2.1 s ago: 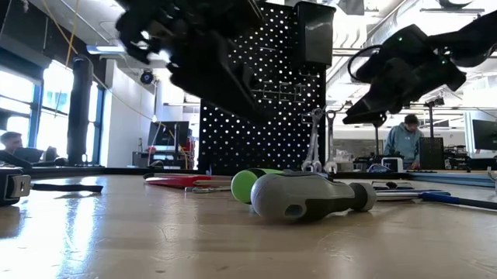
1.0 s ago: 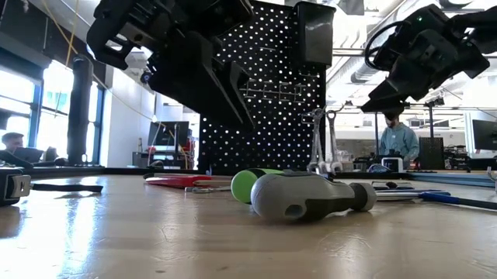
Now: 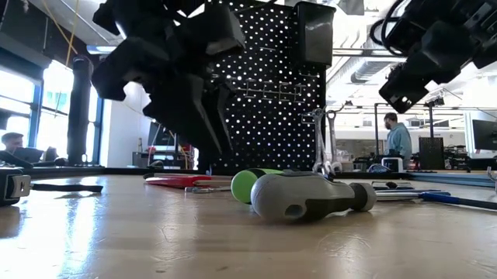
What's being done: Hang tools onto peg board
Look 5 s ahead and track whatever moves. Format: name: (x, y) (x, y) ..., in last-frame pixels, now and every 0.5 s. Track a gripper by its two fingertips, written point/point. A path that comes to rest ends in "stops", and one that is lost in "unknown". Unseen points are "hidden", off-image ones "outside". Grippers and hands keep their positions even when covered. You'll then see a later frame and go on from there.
gray and black screwdriver: (326, 181) (326, 181) (326, 181) (326, 181) (326, 181) (326, 181) (326, 181) (318, 163) (311, 145) (304, 109) (299, 61)
robot's left gripper: (233, 142)/(224, 143) (206, 119)/(199, 119) (156, 117)/(146, 113) (163, 106)/(154, 101) (177, 100)/(171, 96) (184, 125)/(180, 123) (193, 130)/(188, 130) (205, 118)/(204, 119) (227, 91)/(229, 90) (241, 34)/(242, 30) outside
robot's right gripper: (404, 70)/(388, 89) (417, 42)/(394, 64) (427, 44)/(399, 68) (412, 76)/(387, 96) (347, 129)/(344, 137) (300, 145)/(305, 153) (289, 185)/(297, 187) (298, 199)/(301, 199) (284, 158)/(286, 159) (273, 69)/(274, 74) outside/(270, 1)

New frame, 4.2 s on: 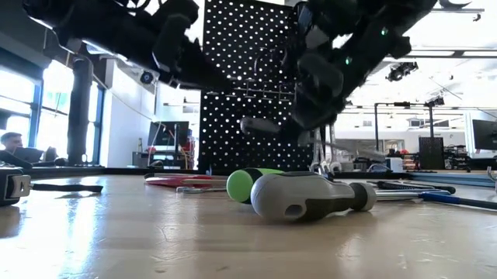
gray and black screwdriver: (308, 138) (302, 90) (296, 42) (291, 4) (287, 6) (284, 4) (273, 2) (268, 7) (270, 14) (270, 28) (270, 45)
robot's left gripper: (234, 78)/(236, 76) (238, 11)/(239, 3) outside outside outside outside outside outside outside outside (282, 12)/(284, 10)
robot's right gripper: (281, 136)/(282, 138) (276, 33)/(276, 38) outside outside outside outside/(275, 1) (313, 8)/(313, 14) (340, 27)/(339, 34) (341, 30)/(340, 36) stops

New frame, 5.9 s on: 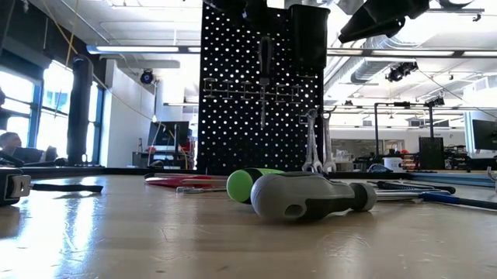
gray and black screwdriver: (332, 197) (332, 197) (332, 197) (332, 197) (332, 197) (332, 197) (332, 197) (334, 197) (337, 199) (331, 166) (329, 6)
robot's left gripper: (275, 26)/(281, 24) outside (255, 39)/(251, 30) (264, 114)/(258, 108) (256, 132)/(246, 128) (244, 132)/(232, 128) (227, 133)/(211, 129) (222, 121)/(203, 116) (227, 120)/(209, 115) (236, 106)/(223, 102) outside
robot's right gripper: (342, 33)/(341, 39) (352, 28)/(348, 35) (349, 99)/(343, 99) (372, 96)/(356, 101) (374, 167)/(343, 165) (376, 140)/(344, 140) (364, 51)/(339, 62) (370, 166)/(334, 167) (371, 240)/(347, 233) (351, 193)/(337, 191) outside

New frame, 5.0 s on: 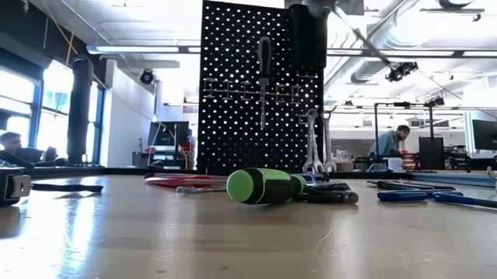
gray and black screwdriver: (329, 6) hidden hidden hidden hidden hidden hidden hidden (247, 12) (249, 24) (249, 23)
robot's right gripper: outside outside outside outside outside outside outside outside (304, 31)/(303, 39) (306, 36)/(306, 45) (308, 36)/(307, 45)

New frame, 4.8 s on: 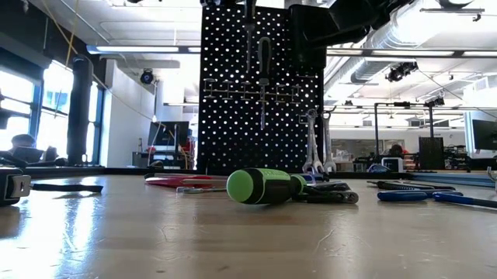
gray and black screwdriver: (250, 17) (248, 33) (249, 52) (247, 59) (245, 69) (244, 77) stops
blue and clear screwdriver: (259, 181) (259, 181) (259, 181) (259, 181) (259, 181) (259, 181) (259, 181) (259, 181) (259, 181) (258, 181) (256, 164)
green and black screwdriver: (269, 186) (269, 186) (269, 186) (269, 186) (269, 186) (269, 186) (269, 186) (269, 186) (268, 186) (263, 185) (258, 184)
robot's left gripper: outside (256, 5)/(262, 4) (257, 25)/(263, 24) (254, 36)/(260, 34) (252, 39)/(260, 36) (249, 18)/(258, 16) (238, 10)/(245, 8) (229, 45)/(231, 39) (220, 85)/(219, 79) (234, 143)/(235, 141) (250, 147)/(249, 145)
robot's right gripper: (307, 37)/(306, 46) (309, 35)/(307, 43) (310, 34)/(309, 43) (312, 33)/(309, 42) (315, 29)/(312, 39) (315, 30)/(312, 39) (327, 43)/(321, 51) (320, 81)/(313, 85) (296, 160)/(290, 159) (298, 196)/(294, 194) (307, 170)/(302, 170)

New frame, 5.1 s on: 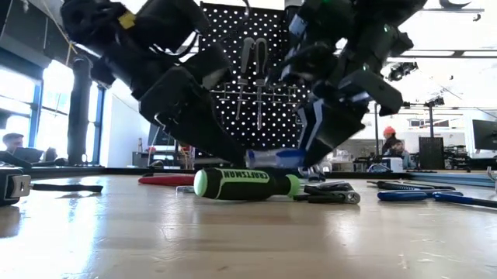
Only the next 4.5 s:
blue and clear screwdriver: (256, 159) (247, 138) (257, 129) (290, 77) (302, 38) (298, 15) (294, 4) (291, 1) stops
robot's left gripper: (248, 152)/(246, 150) (248, 149)/(247, 148) (255, 142)/(255, 142) (292, 94)/(292, 94) (307, 55)/(307, 55) (305, 27)/(305, 27) (306, 14)/(306, 14) stops
robot's right gripper: (304, 163)/(300, 163) (298, 141)/(293, 141) (309, 125)/(301, 126) (327, 6)/(320, 14) outside outside outside outside outside outside

